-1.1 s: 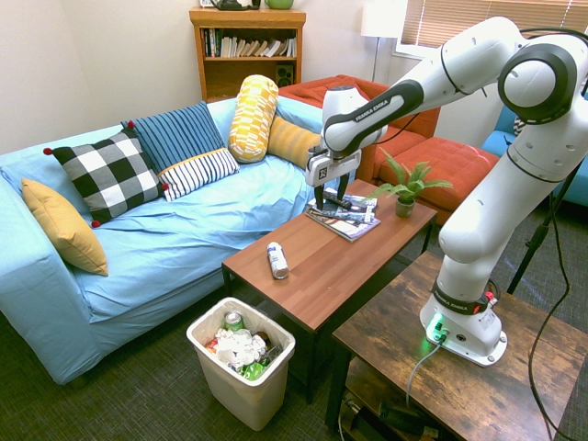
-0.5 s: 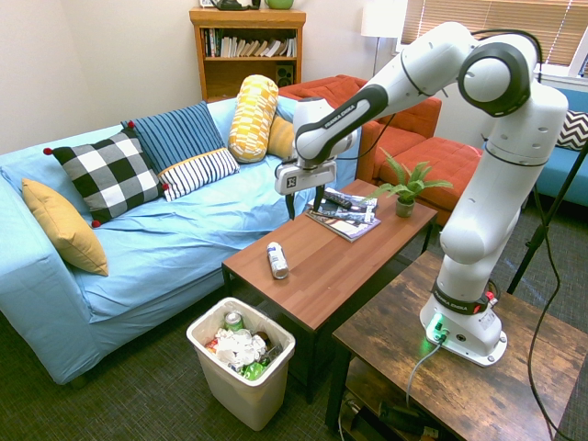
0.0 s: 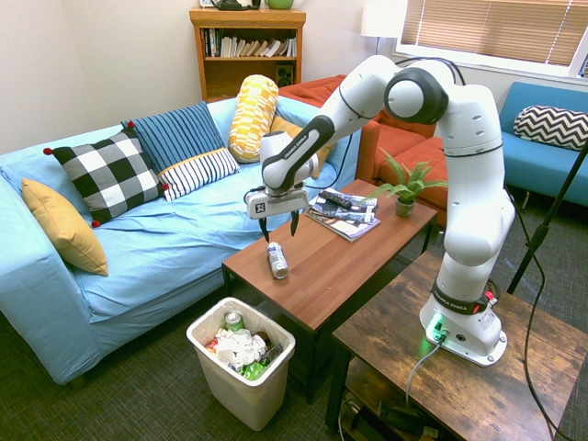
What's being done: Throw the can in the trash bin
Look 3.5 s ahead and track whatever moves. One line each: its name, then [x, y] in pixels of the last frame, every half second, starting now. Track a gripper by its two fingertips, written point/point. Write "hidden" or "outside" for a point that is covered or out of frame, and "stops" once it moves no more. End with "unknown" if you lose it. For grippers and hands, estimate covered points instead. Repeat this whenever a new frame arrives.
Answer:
silver drink can: [277, 260] [277, 260] [277, 260] [278, 260] [272, 257] [253, 269] [237, 294] [234, 303]
robot gripper: [268, 243]/[293, 236] [268, 255]/[292, 249] [268, 263]/[290, 257] [269, 265]/[288, 259] [266, 260]/[279, 255] [245, 271]/[257, 264] [229, 296]/[241, 287] [226, 306]/[238, 297]

